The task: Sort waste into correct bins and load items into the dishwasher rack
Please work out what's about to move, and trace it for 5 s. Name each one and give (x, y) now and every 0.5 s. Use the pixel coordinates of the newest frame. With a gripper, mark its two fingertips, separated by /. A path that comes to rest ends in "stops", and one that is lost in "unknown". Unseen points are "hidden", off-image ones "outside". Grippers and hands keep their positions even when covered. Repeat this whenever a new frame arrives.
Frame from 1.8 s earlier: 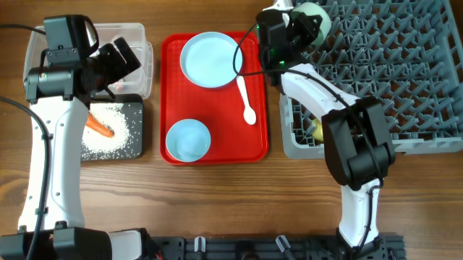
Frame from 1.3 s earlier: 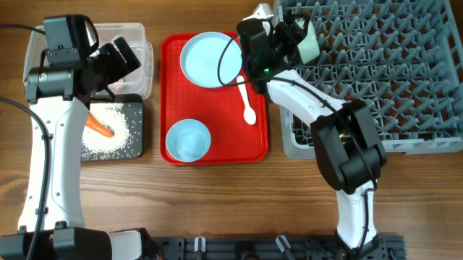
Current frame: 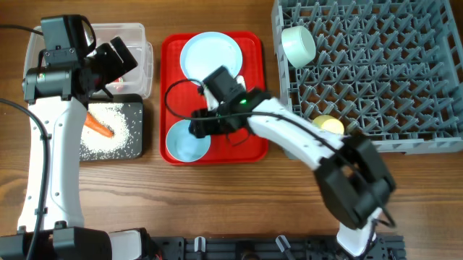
light blue bowl: (188, 140) (181, 139) (189, 134) (268, 74) (331, 62) (323, 69) (315, 75) (307, 81) (303, 86) (302, 88) (304, 90)
robot's right gripper: (191, 127)/(210, 124) (203, 133)/(204, 133) (212, 130)/(212, 130) (298, 78)/(298, 78) (343, 69)/(343, 69) (337, 71)/(337, 71) (331, 74)/(331, 74) (295, 92)/(309, 81) (276, 76)/(303, 60) (238, 114)/(258, 99) (256, 138)/(278, 129)

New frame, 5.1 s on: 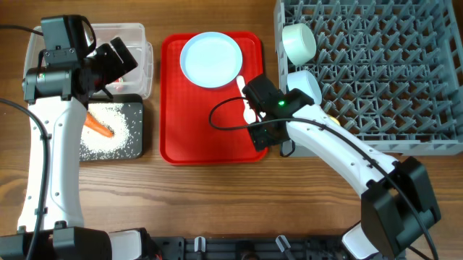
light blue plate: (211, 60) (211, 60) (211, 60) (211, 60) (211, 60) (211, 60) (212, 60) (215, 54) (218, 46) (295, 22) (364, 12)
robot's right gripper: (259, 138)/(280, 129) (222, 98)/(252, 88) (190, 45)/(225, 31) (218, 43)/(251, 42) (214, 52)/(242, 53) (235, 56)/(256, 61) (241, 64)/(245, 65) (241, 65)/(241, 65) (241, 42)/(241, 42) (335, 34)/(335, 34) (393, 36)/(394, 36)

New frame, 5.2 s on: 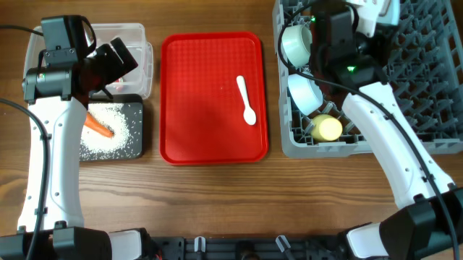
light blue plate: (376, 16) (364, 32) (352, 48) (347, 55) stops
robot's right gripper: (394, 29)/(394, 29) (385, 23)/(385, 23) (364, 41)/(376, 37) (340, 33)/(383, 26) (232, 75)/(268, 61) (225, 99)/(247, 98) (233, 100)/(251, 101) (240, 98)/(253, 99) (243, 97)/(244, 97) (239, 94)/(240, 94) (311, 70)/(313, 71)

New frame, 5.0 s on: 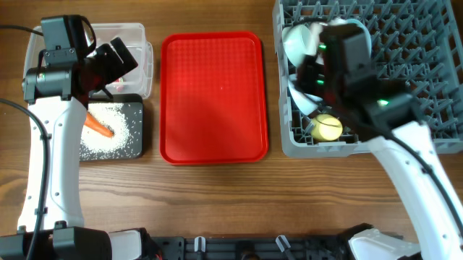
robot's right gripper: (311, 70)/(313, 71) (381, 105)/(382, 107) (389, 112)/(390, 114) (387, 110)/(389, 116) (373, 89)/(395, 122) (347, 123)/(390, 132) (365, 134)/(413, 143) (353, 115)/(397, 118) (337, 130)/(373, 133) stops

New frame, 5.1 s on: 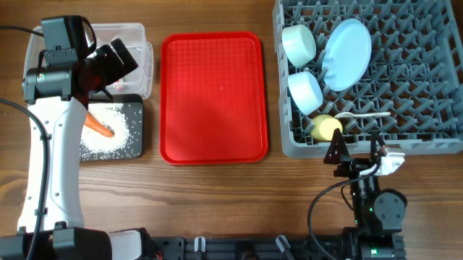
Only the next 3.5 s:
robot's left gripper: (96, 77)/(129, 57) (79, 79)/(119, 68) (102, 131)/(139, 125) (112, 139)/(147, 133) stops

